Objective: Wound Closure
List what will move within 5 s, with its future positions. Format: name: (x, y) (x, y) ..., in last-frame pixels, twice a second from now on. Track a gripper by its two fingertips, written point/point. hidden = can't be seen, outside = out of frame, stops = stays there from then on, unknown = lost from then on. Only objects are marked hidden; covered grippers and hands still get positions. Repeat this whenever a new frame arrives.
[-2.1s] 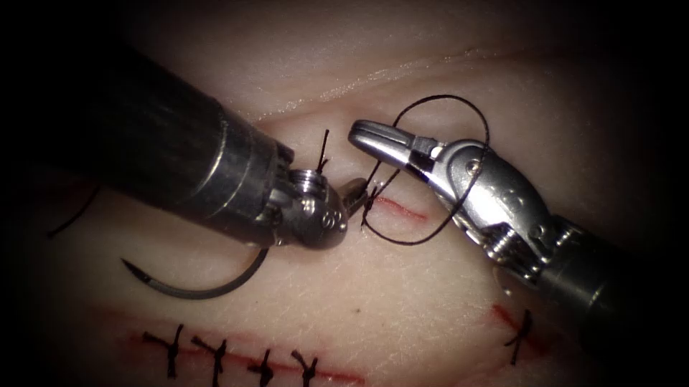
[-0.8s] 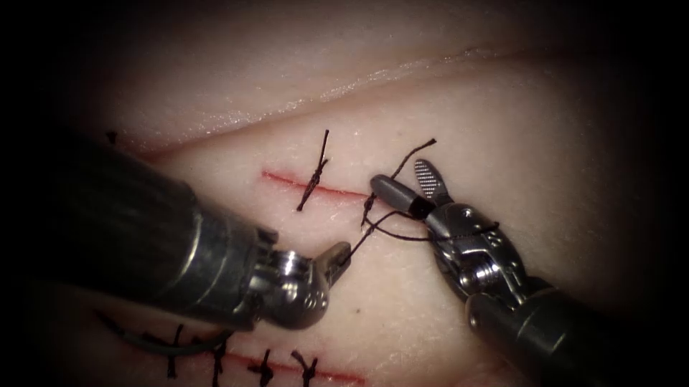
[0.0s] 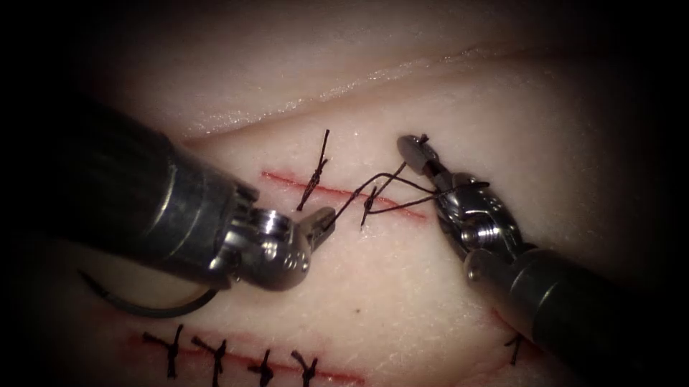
curved suture needle: (149, 301) (116, 188) (131, 69) hidden hidden hidden hidden hidden hidden hidden hidden
long black suture thread: (396, 191) (363, 142) (370, 125) (360, 124) (349, 123) (341, 120) (350, 123) (380, 131) (366, 131) (353, 130) (350, 128)
short black suture tail: (415, 151) (399, 161) hidden hidden hidden hidden hidden (362, 264) stops
left gripper: (331, 210)/(335, 219) (289, 94)/(292, 106) outside outside outside outside outside outside outside outside outside
right gripper: (401, 141)/(412, 137) (388, 153)/(402, 148) (380, 183)/(393, 176) (364, 210)/(376, 203) (348, 237)/(360, 230) (348, 241)/(360, 233) (353, 252)/(370, 237) (344, 268)/(384, 220) (352, 233)/(391, 187) (336, 207)/(374, 164) (316, 190)/(356, 147)

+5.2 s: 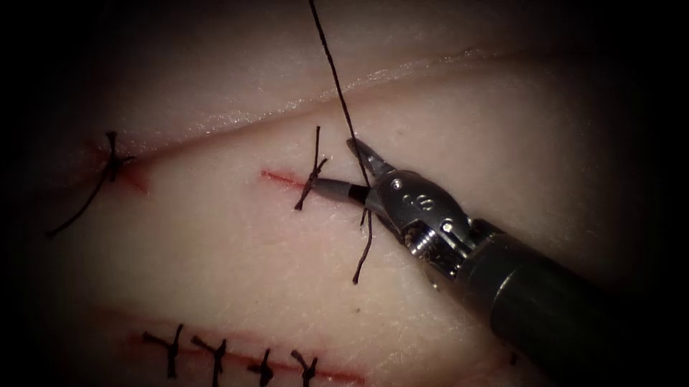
curved suture needle: hidden hidden hidden (201, 43) (309, 63) (346, 80) stops
long black suture thread: (350, 127) (408, 105) (466, 83) (524, 61) (530, 103) (531, 120) stops
short black suture tail: (361, 267) (361, 267) (361, 267) (361, 267) (361, 267) (361, 267) (361, 267) (361, 267) (361, 267) (361, 267) (349, 255)
left gripper: outside outside outside outside (431, 0)/(431, 45) (353, 0)/(355, 57) (314, 76)/(326, 151) (334, 186)/(355, 266) (349, 225)/(361, 274) (365, 263)/(366, 281) (353, 253)/(353, 264)
right gripper: (309, 184)/(350, 140) (329, 201)/(370, 154) (350, 218)/(389, 168) (370, 235)/(409, 183) (391, 269)/(430, 216) (377, 279)/(418, 226) (389, 279)/(429, 223) (409, 274)/(447, 214) (406, 272)/(444, 213) (403, 270)/(440, 212) (383, 266)/(397, 203)

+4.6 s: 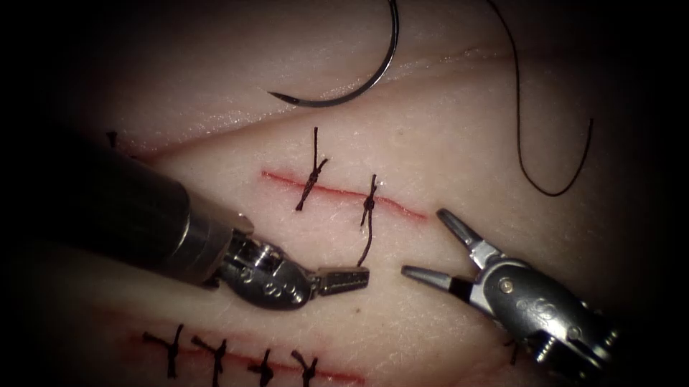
short black suture tail: (361, 267) (349, 254) (349, 252) (352, 252) (353, 258) (317, 261) (257, 250) (220, 240) (221, 238) (223, 234) (225, 232)
left gripper: (368, 271)/(367, 283) (354, 252)/(354, 264) (358, 251)/(358, 263) (361, 255)/(361, 268) (362, 260)/(362, 272) (327, 266)/(327, 279) (264, 252)/(265, 267) (205, 230)/(210, 264) (179, 209)/(187, 268) (192, 171)/(199, 235) (199, 147)/(206, 216)
right gripper: (403, 270)/(439, 212) (377, 265)/(391, 203) (346, 261)/(360, 201) (317, 260)/(328, 202) (301, 256)/(307, 201) (316, 268)/(323, 211) (363, 280)/(375, 221) (404, 286)/(422, 225) (416, 282)/(435, 218) (430, 265)/(449, 195) (438, 255)/(458, 182)

